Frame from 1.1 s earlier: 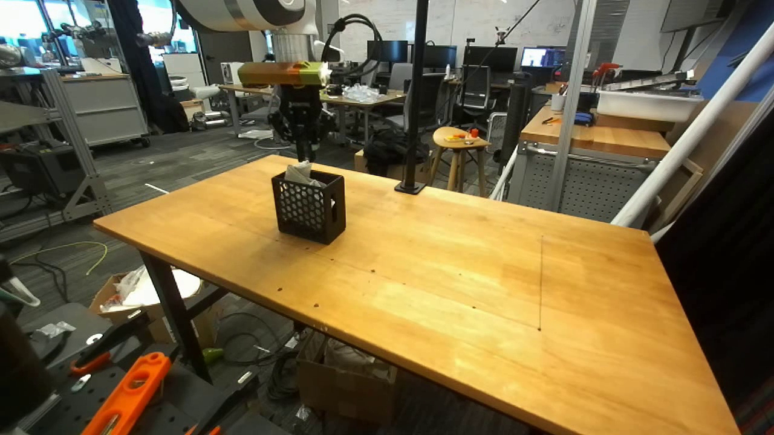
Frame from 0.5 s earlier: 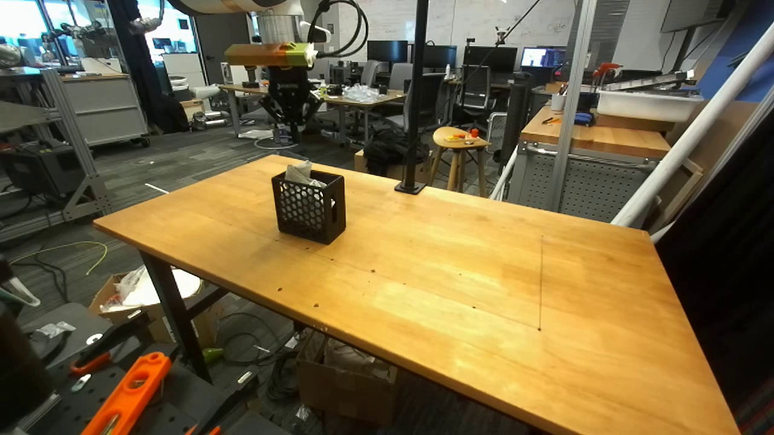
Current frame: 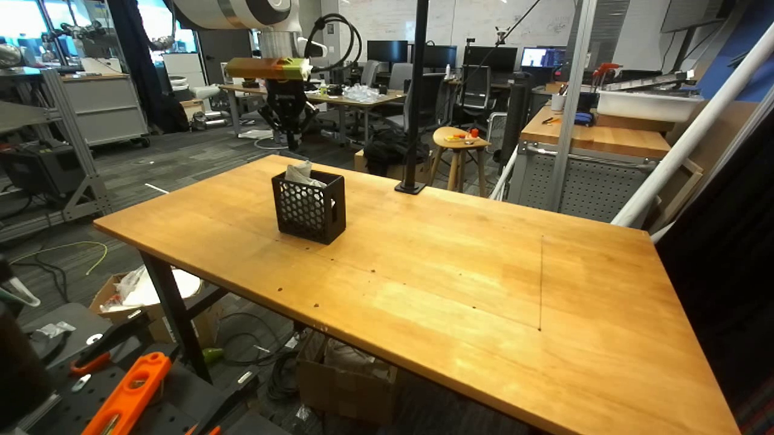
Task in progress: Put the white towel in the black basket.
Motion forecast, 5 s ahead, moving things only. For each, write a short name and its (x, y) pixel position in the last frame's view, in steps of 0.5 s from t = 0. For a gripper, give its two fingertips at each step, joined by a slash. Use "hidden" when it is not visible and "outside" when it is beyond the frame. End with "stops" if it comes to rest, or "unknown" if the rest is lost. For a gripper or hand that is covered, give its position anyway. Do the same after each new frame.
gripper: (296, 150)/(295, 150) (300, 159)/(299, 159) (299, 165)/(298, 165) (300, 175)/(287, 173) (311, 182)/(280, 176) (310, 193)/(292, 188) (305, 195)/(302, 194) (313, 198)/(293, 193) (321, 187)/(286, 179) (321, 165)/(284, 160) (312, 154)/(293, 153)

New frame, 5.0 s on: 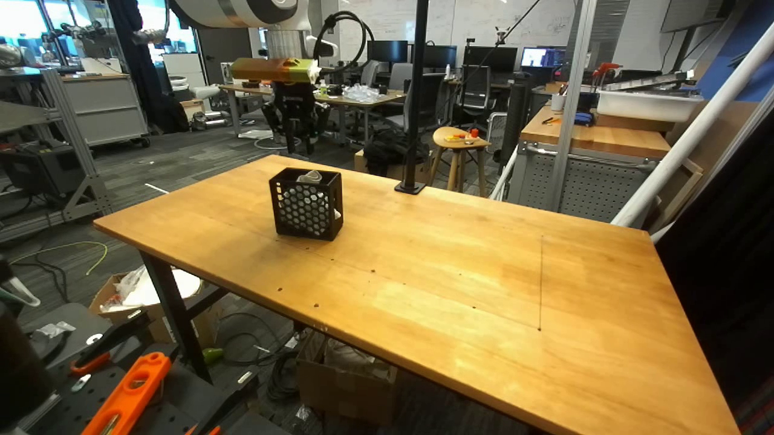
gripper: (312, 154)/(293, 153) (298, 164)/(297, 164) (304, 167)/(304, 167) (308, 183)/(308, 183) (310, 196)/(310, 196) (309, 209)/(309, 209) (309, 210)/(309, 210) (315, 196)/(315, 196) (311, 167)/(310, 167) (308, 132)/(308, 132) (309, 107)/(300, 107)

